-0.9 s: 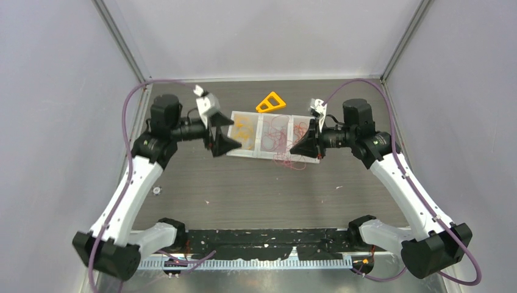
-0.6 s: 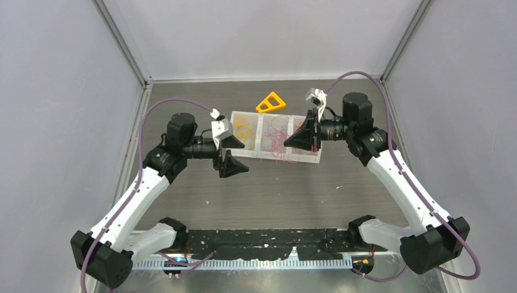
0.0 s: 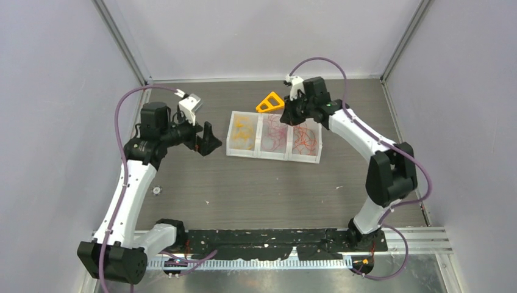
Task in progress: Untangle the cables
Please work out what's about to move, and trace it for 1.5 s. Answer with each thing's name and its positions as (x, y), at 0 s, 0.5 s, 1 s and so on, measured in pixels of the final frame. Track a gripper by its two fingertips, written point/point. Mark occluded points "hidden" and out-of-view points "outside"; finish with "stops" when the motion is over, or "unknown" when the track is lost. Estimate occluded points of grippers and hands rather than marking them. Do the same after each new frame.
robot's left gripper: (204, 129)/(222, 142) (191, 138)/(212, 150) (189, 137)/(211, 146) (186, 122)/(208, 127)
robot's right gripper: (281, 121)/(281, 121) (276, 128)/(276, 128) (272, 128)/(282, 120) (303, 110)/(323, 100)

